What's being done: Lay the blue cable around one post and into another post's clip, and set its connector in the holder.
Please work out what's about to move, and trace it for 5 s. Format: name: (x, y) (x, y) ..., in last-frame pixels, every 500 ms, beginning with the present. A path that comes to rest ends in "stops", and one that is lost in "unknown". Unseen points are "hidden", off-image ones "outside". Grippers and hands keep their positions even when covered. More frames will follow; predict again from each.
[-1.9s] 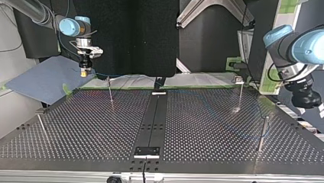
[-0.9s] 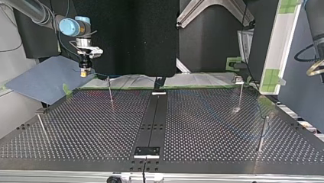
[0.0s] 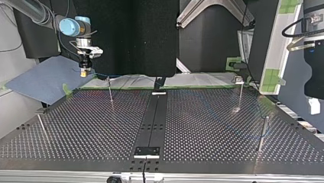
robot's left gripper: outside (294, 106) (270, 96) (267, 90) (273, 88) (279, 85) (279, 84) (279, 84) (281, 83) (267, 87) (237, 83)

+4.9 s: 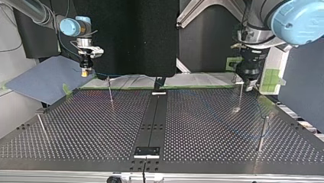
robot's left gripper: (244, 84) (211, 73) (192, 57) (174, 50) (165, 59) (162, 69) (159, 71) (156, 75) (156, 73) (154, 73) (150, 81)

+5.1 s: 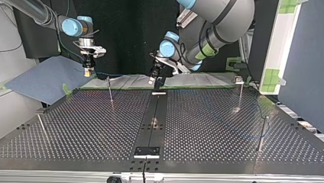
robot's left gripper: (151, 81) (149, 75) (146, 73) (148, 76) (148, 80) stops

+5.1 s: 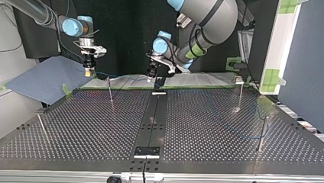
blue cable: (201, 92) (201, 92) (199, 93) (196, 96) (192, 98) (191, 98) (189, 95) stops
robot's left gripper: (149, 81) (148, 81) (147, 79) (140, 77) (134, 73) (127, 69) (125, 65) (125, 66) (126, 66) (123, 67) (122, 66)
robot's right gripper: (90, 73) (90, 73) (90, 73) (85, 72) (80, 71) (79, 70) (75, 69) (73, 71) stops

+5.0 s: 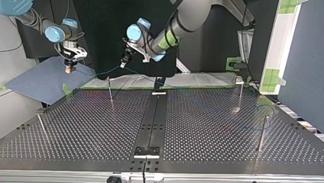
robot's left gripper: (122, 66) (124, 69) (126, 73) (124, 70) (121, 73) (117, 72) (114, 66) (116, 71) (122, 76) (124, 77) (126, 79)

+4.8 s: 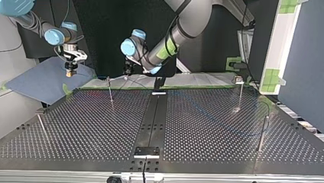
robot's left gripper: (126, 79) (126, 80) (126, 81) (126, 81) (125, 79) (118, 70) (114, 66) (116, 66) (118, 66) (118, 66) (112, 65)

